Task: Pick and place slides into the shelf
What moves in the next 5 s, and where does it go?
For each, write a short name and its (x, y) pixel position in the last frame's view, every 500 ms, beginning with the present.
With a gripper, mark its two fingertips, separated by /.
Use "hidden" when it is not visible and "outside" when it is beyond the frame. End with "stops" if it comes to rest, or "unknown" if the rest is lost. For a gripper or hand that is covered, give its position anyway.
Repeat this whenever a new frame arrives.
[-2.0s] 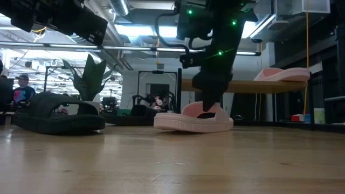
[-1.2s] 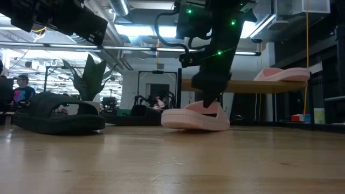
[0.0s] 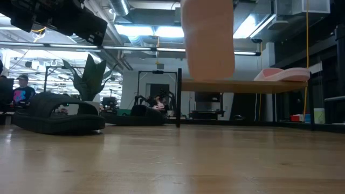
pink slide sandal: (208, 31) (214, 13) (221, 12) (234, 28) (248, 41) (250, 56) (250, 62) (250, 67) (251, 70) stops
robot's left gripper: (105, 25)/(105, 25) (104, 28)/(104, 28) (108, 32)/(108, 32) (108, 32)/(108, 32) (111, 32)/(111, 32) (113, 34)/(113, 34) stops
robot's right gripper: (211, 38)/(211, 38) (215, 15)/(215, 15) (222, 12)/(222, 11) (235, 27)/(235, 27) (248, 38)/(248, 37) (248, 51)/(247, 50) (245, 54)/(245, 54) (245, 63)/(245, 63) (246, 65)/(245, 65) stops

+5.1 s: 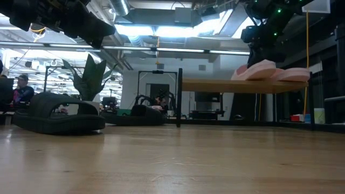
robot's left gripper: (114, 32)/(114, 32) (114, 32)/(114, 32) (114, 32)/(114, 32) (114, 32)/(114, 32) (114, 32)/(114, 32) (114, 32)/(114, 32) (114, 32)/(114, 32) (113, 32)/(113, 32) (113, 33)/(113, 33) (111, 38)/(111, 38) (107, 35)/(107, 35)
robot's right gripper: (248, 67)/(248, 66) (248, 67)/(247, 66) (249, 68)/(247, 66) (249, 69)/(247, 66) (252, 71)/(250, 67) (249, 52)/(248, 50) (239, 34)/(239, 35) (231, 18)/(231, 18) (214, 26)/(214, 26) (213, 30)/(213, 30) (219, 44)/(219, 44)

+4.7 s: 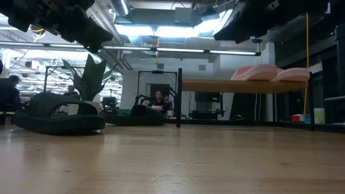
robot's left gripper: (111, 38)/(111, 38) (108, 35)/(108, 35) (128, 53)/(128, 53) (137, 59)/(137, 59) (140, 79)/(140, 79) (141, 85)/(141, 87) (138, 85)/(136, 90) (133, 102)/(131, 106) (140, 102)/(138, 106) (139, 103)/(137, 107) (142, 106)/(140, 110)
robot's right gripper: (215, 38)/(215, 38) (222, 49)/(222, 49) (214, 52)/(214, 52) stops

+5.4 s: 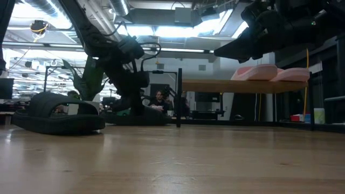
black slide sandal: (135, 117) (134, 114) (135, 106) (139, 88) (146, 70) (152, 58) (155, 52) (156, 53) (158, 55) (158, 52) (161, 53)
robot's left gripper: (142, 106)/(140, 109) (136, 104)/(136, 104) (138, 93)/(138, 93) (136, 74)/(137, 74) (143, 59)/(143, 59) (148, 49)/(148, 49) (151, 43)/(151, 43) (151, 43)/(151, 43) (155, 42)/(155, 42) (155, 39)/(155, 39) (155, 37)/(155, 37)
robot's right gripper: (214, 53)/(214, 53) (214, 53)/(214, 54) (214, 53)/(214, 53) (213, 48)/(213, 48) (205, 23)/(205, 23) (194, 9)/(195, 11) (165, 14)/(169, 14) (157, 29)/(162, 28) (160, 37)/(165, 35) (157, 31)/(162, 30) (161, 34)/(166, 32)

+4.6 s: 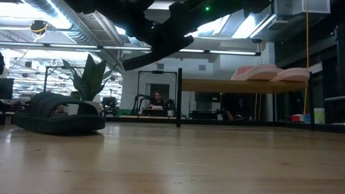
black slide sandal: (158, 51) (162, 54) (164, 53) (165, 52) (170, 51) (172, 50) (172, 50) (171, 48) (178, 36) (195, 27) (207, 25)
robot's left gripper: (155, 39)/(155, 39) (155, 36)/(155, 36) (157, 35)/(157, 35) (158, 31)/(158, 31) (159, 30)/(159, 30) (159, 30)/(159, 30) (159, 30)/(159, 30) (159, 29)/(161, 30) (148, 8)/(152, 10) (139, 12)/(142, 14) (139, 15)/(141, 16)
robot's right gripper: (157, 31)/(162, 30) (162, 35)/(167, 32) (166, 36)/(171, 32) (171, 38)/(176, 33) (174, 36)/(179, 30) (175, 34)/(177, 31) (176, 33)/(176, 32) (176, 33)/(176, 33) (182, 22)/(182, 22) (201, 14)/(201, 13) (211, 14)/(212, 13)

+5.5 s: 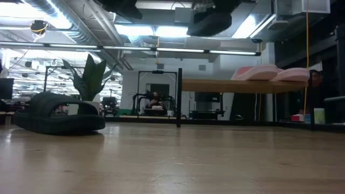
black slide sandal: (210, 24) (213, 36) (217, 59) (221, 68) (223, 71) (223, 72) (223, 72) (223, 73) stops
robot's right gripper: (213, 15)/(213, 14) (216, 27)/(216, 27) (220, 50)/(220, 50) (222, 60)/(223, 60) (224, 62)/(225, 62) (225, 64)/(225, 64) (227, 66)/(227, 66) stops

